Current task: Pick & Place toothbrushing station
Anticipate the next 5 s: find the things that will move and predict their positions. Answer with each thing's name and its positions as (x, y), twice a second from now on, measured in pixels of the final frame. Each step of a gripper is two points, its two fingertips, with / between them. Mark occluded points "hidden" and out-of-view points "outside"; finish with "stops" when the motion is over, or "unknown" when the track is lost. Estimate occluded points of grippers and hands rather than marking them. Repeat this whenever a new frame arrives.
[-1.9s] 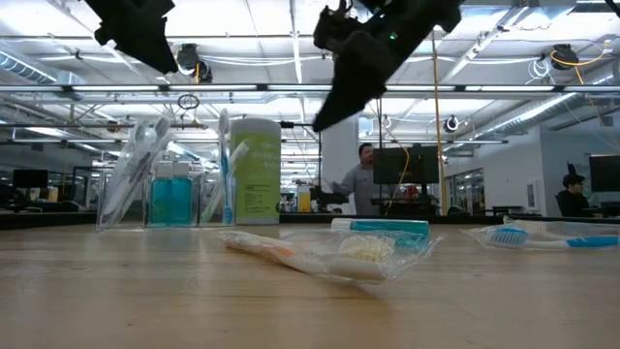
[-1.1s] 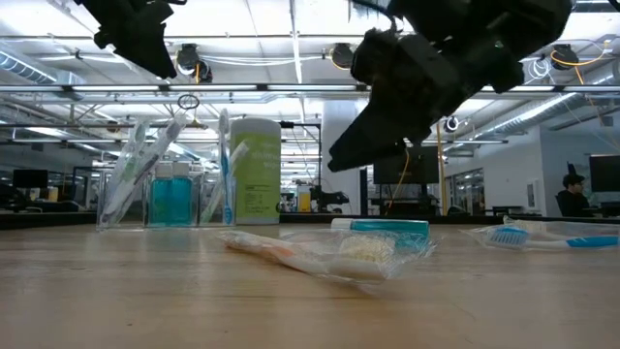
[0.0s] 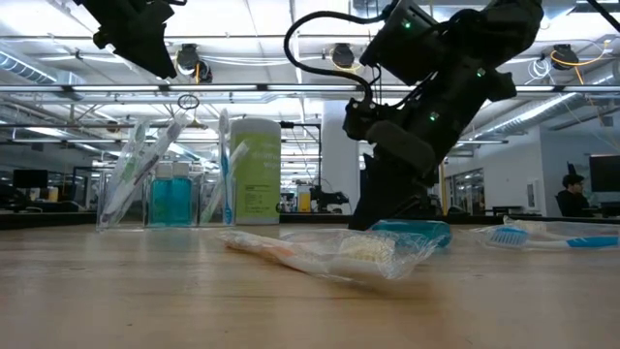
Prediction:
small blue mouthwash bottle: (401, 233) (404, 233) (408, 233) (409, 233) (410, 232) (358, 179) (309, 123) (297, 102) (293, 87) (293, 83) (295, 88)
robot's left gripper: (169, 78)/(177, 77) (169, 77)/(178, 76) (169, 77)/(178, 75) (175, 72)/(185, 71) (176, 72)/(185, 70) (179, 78)/(185, 73) (180, 92)/(185, 83) (214, 89)/(216, 76) (230, 85)/(230, 73) (285, 89)/(289, 72) (299, 82)/(305, 67)
robot's right gripper: (354, 234)/(362, 234) (378, 212)/(391, 224) (365, 208)/(377, 222) (374, 241)/(386, 250) (373, 243)/(379, 247) (317, 161)/(321, 169) (281, 98)/(282, 104) (276, 76)/(277, 82) (273, 56)/(275, 63) stops

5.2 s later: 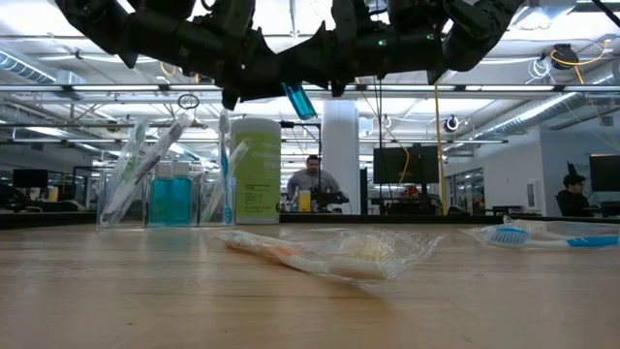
small blue mouthwash bottle: (295, 90) (295, 92) (295, 93) (294, 96) (282, 101) (240, 107) (189, 114) (191, 137) (187, 142) (183, 156) (179, 171)
robot's left gripper: (297, 89)/(302, 77) (297, 92)/(301, 82) (297, 92)/(301, 83) (296, 92)/(301, 83) (291, 105)/(296, 97) (242, 96)/(246, 90) (194, 121)/(201, 118) (194, 140)/(204, 138) (190, 136)/(200, 133) (188, 152)/(198, 150) (183, 159)/(193, 158)
robot's right gripper: (274, 61)/(276, 67) (274, 65)/(277, 71) (274, 65)/(278, 72) (274, 65)/(278, 72) (276, 58)/(281, 70) (306, 78)/(312, 85) stops

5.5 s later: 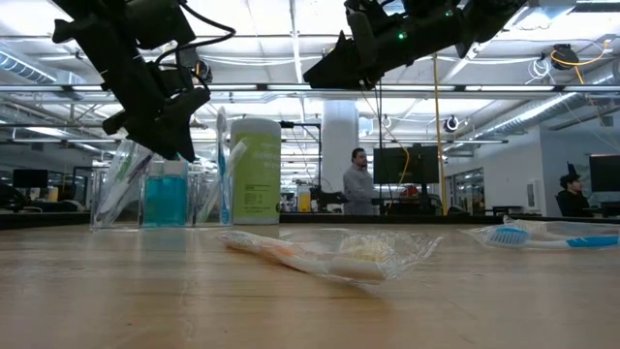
wrapped orange toothbrush: (570, 229) (570, 229) (570, 229) (570, 229) (570, 229) (570, 229) (570, 229) (570, 229) (570, 229) (564, 228) (522, 209)
robot's left gripper: (181, 162)/(195, 160) (182, 165)/(193, 164) (186, 154)/(195, 152) (199, 135)/(206, 134) (235, 100)/(240, 97) (237, 98)/(241, 95) (243, 89)/(247, 86) stops
robot's right gripper: (305, 79)/(311, 85) (305, 79)/(311, 85) (305, 79)/(311, 85) (306, 83)/(312, 89) (316, 103)/(322, 110) (375, 164)/(379, 168) (511, 190)/(513, 193) (580, 210)/(575, 209) (573, 245)/(567, 240) (563, 244)/(562, 243) (509, 221)/(509, 221)

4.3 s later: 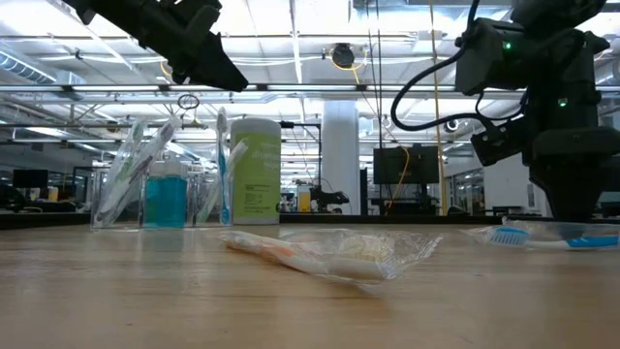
wrapped orange toothbrush: (570, 229) (556, 227) (472, 183) (359, 98) (321, 80) (320, 79) (320, 75) (320, 72) (320, 73) (321, 81) (321, 83)
robot's left gripper: (244, 88)/(248, 84) (244, 88)/(248, 84) (236, 81)/(239, 77) (216, 85)/(217, 82) (218, 82)/(218, 79) (273, 75)/(274, 69) (303, 66)/(304, 49) (308, 62)/(310, 46) (334, 79)/(337, 65) (327, 74)/(329, 65) (328, 71)/(328, 69)
robot's right gripper: (570, 245)/(567, 242) (545, 238)/(545, 238) (428, 166)/(428, 167) (342, 70)/(342, 71) (313, 48)/(313, 49) (312, 46)/(312, 47) (312, 45)/(313, 47) (314, 38)/(314, 39) (313, 43)/(313, 44) (313, 50)/(313, 51) (313, 50)/(314, 52)

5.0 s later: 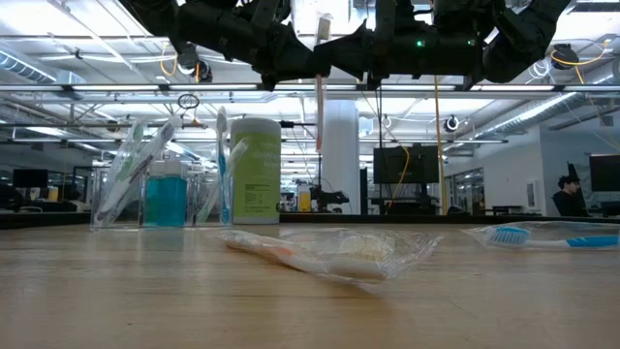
wrapped orange toothbrush: (321, 83) (308, 92) (269, 82) (249, 99) (230, 117) (223, 139) (215, 154) (212, 162) (218, 164) (225, 164) (226, 164)
robot's left gripper: (328, 71)/(328, 69) (316, 81)/(317, 79) (279, 71)/(280, 70) (247, 78)/(249, 77) (244, 104)/(245, 102) (236, 123)/(237, 122) (226, 136)/(228, 135) (218, 151)/(222, 150) (217, 149)/(227, 144) (219, 98)/(226, 88) (225, 57)/(221, 41)
robot's right gripper: (313, 50)/(314, 52) (314, 64)/(317, 71) (314, 70)/(320, 77) stops

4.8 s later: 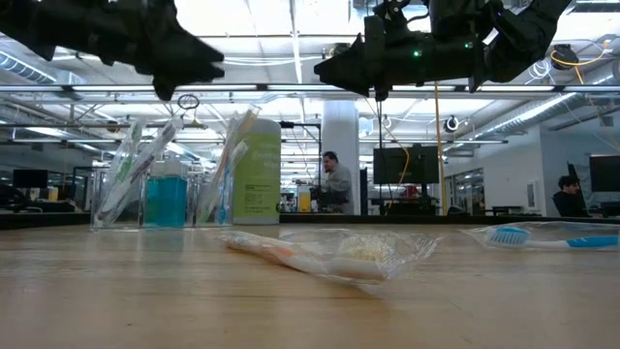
wrapped orange toothbrush: (327, 255) (327, 255) (327, 255) (327, 255) (321, 255) (305, 255) (289, 233) (268, 122) (232, 30) (157, 22) (151, 50)
robot's left gripper: (225, 73)/(224, 58) (230, 33)/(223, 14) (289, 37)/(279, 19) (313, 51)/(284, 21) (330, 203)/(291, 203) (303, 256)/(270, 262) (287, 243)/(286, 243) (279, 162)/(278, 162) (241, 5)/(241, 5) outside (191, 27)/(191, 27)
robot's right gripper: (314, 71)/(320, 79) (314, 71)/(320, 79) (312, 56)/(312, 71) (325, 92)/(324, 110) (336, 91)/(332, 109) stops

